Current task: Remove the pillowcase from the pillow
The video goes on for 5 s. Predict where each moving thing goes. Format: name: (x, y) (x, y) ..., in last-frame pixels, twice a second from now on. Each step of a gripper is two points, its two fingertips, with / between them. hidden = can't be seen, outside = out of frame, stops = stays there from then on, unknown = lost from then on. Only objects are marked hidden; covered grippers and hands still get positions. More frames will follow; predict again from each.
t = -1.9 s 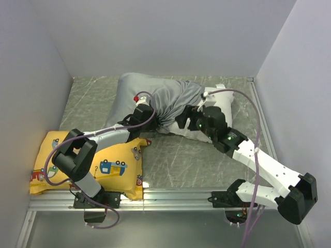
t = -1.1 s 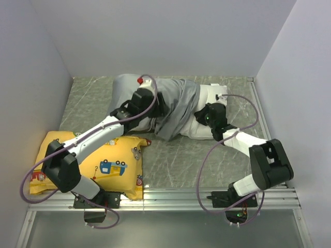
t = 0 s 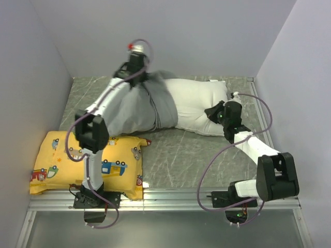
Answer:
white pillow: (179, 106) (184, 108) (185, 109) (184, 107) (209, 89) (194, 134) (187, 143) (187, 142) (185, 135) (185, 105) (186, 102)
grey pillowcase: (141, 106) (142, 109) (144, 110) (144, 109) (158, 91) (158, 106) (148, 114) (148, 111) (145, 108) (141, 93) (141, 103)
robot's left gripper: (143, 77)/(143, 77) (143, 90)/(143, 90) (147, 93)/(147, 93) (151, 87)/(151, 87) (147, 85)/(147, 85) (151, 108)/(151, 108) (148, 82)/(162, 83) (173, 99)/(185, 109) (176, 99)/(176, 99) (171, 74)/(171, 74) (166, 116)/(166, 116)
robot's right gripper: (207, 111)/(207, 111) (207, 113)/(213, 116) (182, 77)/(197, 78) (184, 84)/(184, 84) (201, 73)/(201, 73) (185, 126)/(185, 126) (173, 133)/(173, 133) (173, 132)/(173, 132) (174, 125)/(174, 125) (180, 97)/(180, 97) (178, 122)/(178, 122)

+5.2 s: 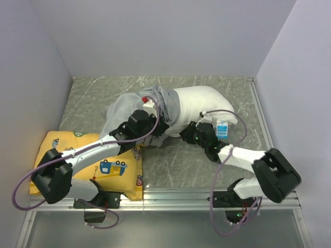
white pillow: (186, 111) (185, 110) (179, 102) (179, 98) (182, 99) (184, 101) (184, 104) (184, 104) (188, 102) (192, 103) (194, 101)
grey pillowcase: (141, 114) (140, 112) (140, 100) (145, 91) (148, 94) (147, 97) (143, 103) (141, 105) (136, 110) (137, 113) (139, 110)
robot's left gripper: (168, 125)/(168, 125) (165, 122)/(165, 122) (153, 113)/(153, 113) (132, 110)/(132, 109) (137, 117)/(141, 115) (137, 114)/(149, 112) (148, 79)/(162, 78) (155, 85)/(155, 85) (124, 85)/(124, 85) (137, 92)/(137, 92) (142, 85)/(142, 85)
robot's right gripper: (180, 132)/(183, 133) (179, 110)/(193, 112) (181, 108)/(181, 108) (202, 106)/(202, 106) (190, 103)/(202, 105) (183, 102)/(183, 102) (181, 108)/(181, 108) (183, 107)/(183, 107) (194, 107)/(194, 107) (180, 110)/(192, 109) (166, 124)/(175, 121)

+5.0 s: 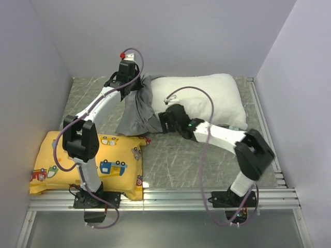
white pillow: (193, 102) (194, 97) (194, 95) (194, 95) (193, 94) (194, 94) (197, 95) (198, 96) (200, 96) (206, 95) (205, 102)
grey pillowcase: (139, 110) (142, 108) (142, 105) (143, 101) (144, 97) (145, 95) (141, 96) (135, 100) (130, 103) (125, 104) (125, 106)
robot's left gripper: (141, 84)/(141, 84) (141, 83)/(141, 82) (140, 84)/(141, 84) (134, 80)/(148, 79) (141, 100)/(155, 100) (147, 107)/(153, 107) (127, 95)/(128, 95) (104, 104)/(105, 104) (103, 103)/(103, 102) (94, 100)/(94, 99) (97, 97)/(106, 89)
robot's right gripper: (164, 126)/(177, 121) (169, 114)/(172, 113) (168, 113)/(183, 110) (171, 104)/(171, 104) (173, 100)/(173, 100) (175, 99)/(175, 99) (183, 95)/(183, 95) (205, 94)/(205, 94) (207, 90)/(207, 90) (200, 88)/(200, 88) (184, 102)/(190, 104)

